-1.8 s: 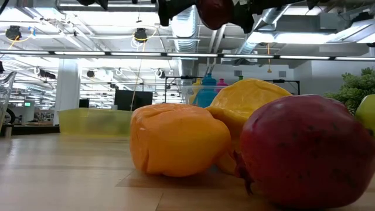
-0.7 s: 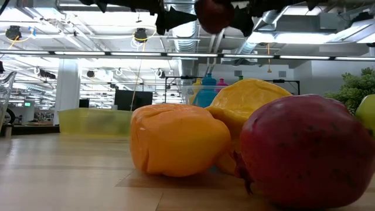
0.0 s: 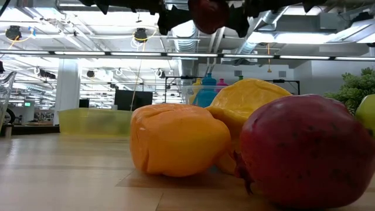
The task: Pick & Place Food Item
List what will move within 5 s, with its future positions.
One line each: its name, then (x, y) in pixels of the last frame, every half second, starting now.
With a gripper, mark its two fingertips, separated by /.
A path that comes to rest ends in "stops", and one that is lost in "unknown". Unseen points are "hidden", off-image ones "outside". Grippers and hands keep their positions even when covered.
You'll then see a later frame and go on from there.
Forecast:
dark red round fruit: (209, 13) (209, 13) (210, 12) (207, 16) (149, 16) hidden hidden hidden hidden hidden hidden
robot's left gripper: (199, 13)/outside (199, 13)/outside (199, 7)/outside (199, 6)/outside (165, 13)/outside outside outside outside outside outside (75, 18)/outside
robot's right gripper: (207, 0)/(206, 20) outside/(206, 19) outside/(206, 19) (216, 1)/(215, 27) (241, 11)/(238, 35) (239, 22)/(237, 44) (234, 42)/(234, 61) (234, 44)/(233, 62) (234, 44)/(233, 62) (236, 46)/(235, 64) (236, 46)/(236, 65)

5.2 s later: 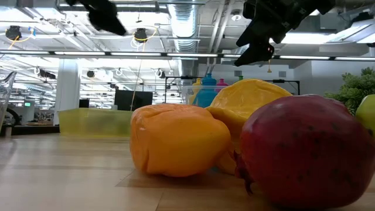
bright red round fruit: hidden hidden hidden hidden hidden (121, 26) hidden (21, 0) hidden hidden hidden
robot's left gripper: (126, 31)/(112, 9) (189, 53)/(173, 32) (200, 95)/(176, 80) (200, 122)/(175, 117) (179, 109)/(162, 108) (121, 15)/outside outside (9, 16)/outside outside outside outside

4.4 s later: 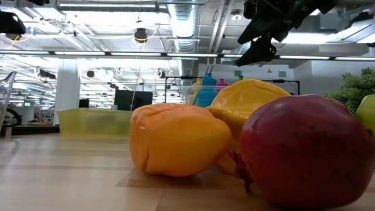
yellow star fruit: (251, 126) (251, 126) (251, 126) (251, 126) (251, 126) (251, 126) (251, 126) (251, 126) (251, 126) (251, 126) (224, 125)
robot's right gripper: (238, 44)/(237, 65) (238, 44)/(237, 65) (236, 46)/(237, 66) (237, 47)/(238, 67) (237, 48)/(238, 67) (237, 47)/(238, 68) (238, 48)/(238, 68) (245, 41)/(243, 65) outside/(258, 7) (329, 15)/(245, 58) (338, 186)/(238, 148)

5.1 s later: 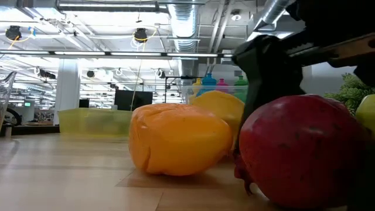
red pomegranate: (306, 152) (260, 57) hidden hidden hidden hidden hidden hidden hidden hidden hidden
orange bell pepper: (179, 139) (166, 139) (158, 139) stops
robot's left gripper: outside outside outside outside outside (200, 5)/outside outside outside outside (26, 12)/outside outside
robot's right gripper: outside/(239, 166) (277, 138)/(245, 131) outside outside outside outside outside/(200, 1) outside/(200, 1) outside outside outside

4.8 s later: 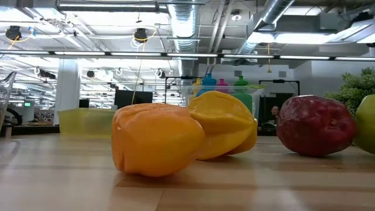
yellow star fruit: (219, 125) (219, 125) (219, 125) (219, 125) (219, 125) (219, 125) (219, 125) (219, 121) (217, 102) (215, 83) (213, 68)
robot's left gripper: outside outside outside outside outside outside (213, 54)/(212, 23) (217, 66)/(210, 49) (226, 95)/(214, 84) (216, 112)/(213, 111) (198, 33)/(198, 32)
robot's right gripper: outside outside outside outside outside outside outside outside/(295, 1) outside/(291, 5) outside/(293, 8) outside/(295, 10)

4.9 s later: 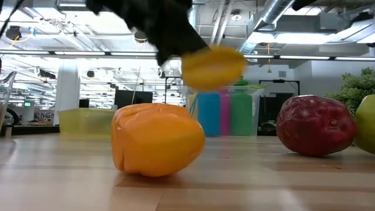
robot's left gripper: (212, 57)/(213, 56) outside outside outside outside outside outside outside outside outside outside
robot's right gripper: outside/(295, 10) outside/(295, 10) outside/(290, 13) outside/(288, 15) stops

